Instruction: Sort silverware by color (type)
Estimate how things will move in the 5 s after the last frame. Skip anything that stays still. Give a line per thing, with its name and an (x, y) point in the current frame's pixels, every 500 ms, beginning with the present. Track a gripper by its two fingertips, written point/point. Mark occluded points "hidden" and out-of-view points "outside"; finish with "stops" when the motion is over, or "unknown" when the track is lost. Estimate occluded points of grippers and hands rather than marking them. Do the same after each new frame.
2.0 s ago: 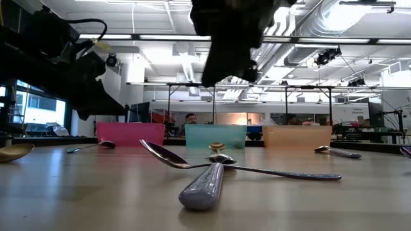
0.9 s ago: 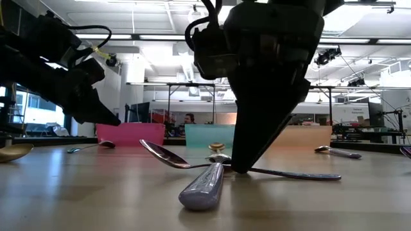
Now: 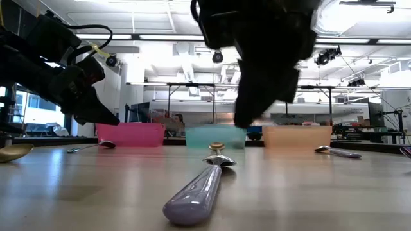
iridescent metal spoon: (240, 123) (267, 90) (288, 96) (298, 120) hidden hidden hidden hidden hidden hidden hidden
robot's left gripper: (120, 123)/(120, 123) (120, 122)/(120, 122) (129, 106)/(129, 106) (131, 95)/(131, 95) (130, 97)/(130, 97) (129, 87)/(129, 87) (124, 78)/(124, 78) (115, 70)/(115, 70) (113, 64)/(113, 64) stops
robot's right gripper: (243, 119)/(243, 119) (268, 68)/(268, 68) (290, 97)/(290, 97) (299, 123)/(299, 123) (294, 134)/(294, 134) (293, 137)/(294, 136) (257, 105)/(260, 107) (225, 94)/(234, 100) (213, 133)/(226, 138) (213, 156)/(222, 157) (209, 142)/(210, 142)

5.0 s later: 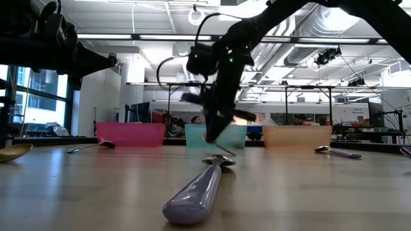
gold spoon: (218, 146) (220, 142) (223, 138) (225, 133) (217, 119) (213, 111) (219, 117) hidden hidden hidden hidden
teal plastic bin: (216, 136) (217, 136) (218, 136) (220, 136) (223, 136) stops
robot's right gripper: (209, 142)/(210, 142) (202, 102)/(202, 102) (208, 94)/(208, 94) (210, 124)/(210, 124) (205, 119)/(205, 119) (202, 100)/(202, 100) (217, 124)/(217, 124) (214, 116)/(216, 116) (203, 94)/(207, 95) (173, 81)/(173, 81) (149, 69)/(149, 69)

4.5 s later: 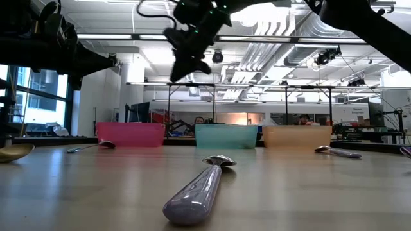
robot's right gripper: (173, 81)/(173, 81) (149, 69)/(149, 69) (142, 62)/(142, 62) (138, 58)/(138, 58) (141, 60)/(141, 60) (140, 77)/(140, 77) (127, 92)/(127, 92) (137, 92)/(137, 92) (183, 91)/(183, 91) (261, 84)/(261, 84) (393, 83)/(398, 87)

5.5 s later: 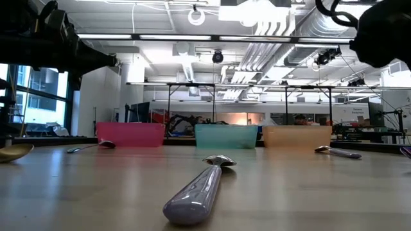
gray-handled spoon: (338, 152) (338, 152) (338, 152) (338, 152) (330, 148) (302, 131) (257, 129) (194, 151) (175, 154) stops
robot's left gripper: (114, 61)/(114, 61) (114, 63)/(114, 63) (115, 86)/(115, 86) (115, 102)/(115, 102) (115, 103)/(115, 103) (116, 101)/(116, 101) (125, 72)/(126, 70) (141, 51)/(142, 43) (154, 77)/(154, 77) (167, 119)/(161, 117) (166, 157)/(159, 159)
robot's right gripper: outside (380, 109)/(381, 110) (295, 102)/(295, 102) (325, 125)/(335, 125) (330, 154)/(341, 156) (322, 153)/(323, 153) (254, 95)/(254, 96) (242, 71)/(242, 71) (244, 69)/(244, 69) (265, 38)/(265, 38) (274, 31)/(274, 31)

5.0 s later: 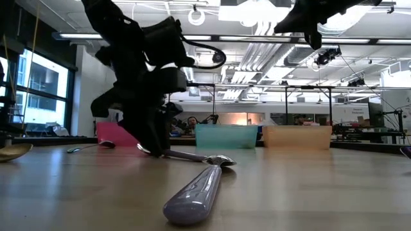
gray-handled spoon: (175, 154) (160, 136) (145, 118) (130, 108) hidden hidden hidden hidden hidden hidden hidden
robot's left gripper: (166, 157)/(159, 158) (156, 160)/(156, 160) (146, 114)/(146, 114) (125, 106)/(125, 106) (122, 126)/(122, 126) (125, 117)/(126, 116) (139, 73)/(140, 73) (118, 100)/(121, 99) (93, 133)/(105, 127) (85, 149)/(97, 146) (92, 150)/(93, 150)
robot's right gripper: (274, 31)/(274, 31) (274, 31)/(274, 31) (273, 33)/(273, 33) (271, 35)/(271, 35) (271, 35)/(271, 35) (271, 36)/(271, 36) (271, 35)/(271, 35) (261, 48)/(261, 48) (251, 56)/(251, 56) (244, 59)/(244, 59) (244, 59)/(244, 59)

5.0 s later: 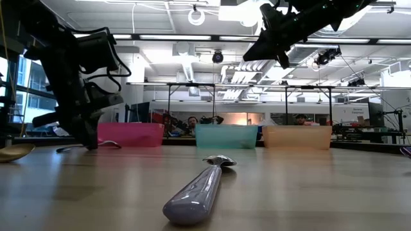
iridescent metal spoon: (89, 146) (119, 120) (155, 68) (175, 38) (196, 30) (204, 28) (210, 34) (229, 43) (270, 62) (297, 98) (292, 122)
robot's left gripper: (92, 150)/(93, 150) (124, 121)/(124, 121) (165, 62)/(165, 62) (178, 39)/(178, 39) (198, 27)/(198, 27) (212, 27)/(212, 27) (211, 33)/(211, 28) (209, 43)/(209, 37) (207, 60)/(208, 54) (205, 72)/(205, 72) (202, 80)/(202, 80)
robot's right gripper: (244, 59)/(244, 59) (244, 60)/(244, 61) (235, 50)/(236, 51) (206, 24)/(207, 37) (203, 23)/(203, 36) (199, 26)/(199, 30) (199, 29)/(199, 29) (220, 30)/(220, 30) (260, 55)/(260, 55) (292, 98)/(292, 98) (285, 124)/(285, 124)

